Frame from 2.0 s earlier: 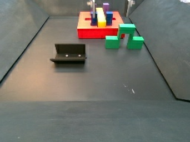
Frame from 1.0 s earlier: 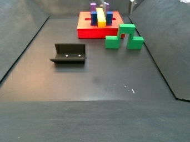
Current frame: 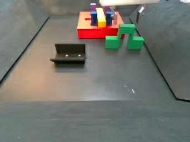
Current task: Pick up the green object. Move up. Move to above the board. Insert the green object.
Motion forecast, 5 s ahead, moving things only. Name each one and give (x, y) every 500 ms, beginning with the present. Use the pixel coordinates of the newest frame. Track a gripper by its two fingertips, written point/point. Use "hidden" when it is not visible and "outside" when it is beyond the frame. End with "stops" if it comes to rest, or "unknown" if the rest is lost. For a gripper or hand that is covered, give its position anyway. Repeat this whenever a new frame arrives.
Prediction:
green arch-shaped block: (125, 37) (125, 37) (125, 37) (125, 37) (125, 37) (126, 36) (127, 36) (128, 36) (129, 29) (133, 12) hidden
gripper: (115, 24)/(136, 23) (117, 25)/(137, 24) (117, 28)/(137, 28) (117, 29)/(137, 29) (116, 33)/(136, 32) (121, 31)/(130, 31) (122, 31)/(131, 31) (123, 31)/(132, 31) (125, 23)/(134, 23) outside outside

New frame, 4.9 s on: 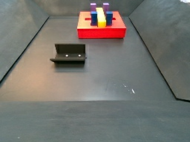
green arch-shaped block: hidden hidden hidden hidden (97, 1) (97, 4) (99, 4) (100, 5) (101, 6) (101, 7) (101, 9)
gripper: outside outside outside outside outside outside outside outside outside (96, 1)/(104, 1) (97, 3)/(104, 3)

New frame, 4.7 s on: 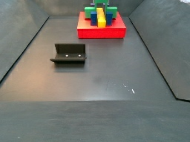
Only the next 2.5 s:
green arch-shaped block: (101, 8) (101, 9) (101, 10) (101, 13) (101, 15) (100, 17)
gripper: (96, 2)/(104, 2) (97, 4)/(104, 4) (97, 5)/(104, 5) (96, 5)/(104, 5) (96, 10)/(103, 10) (96, 14)/(103, 14)

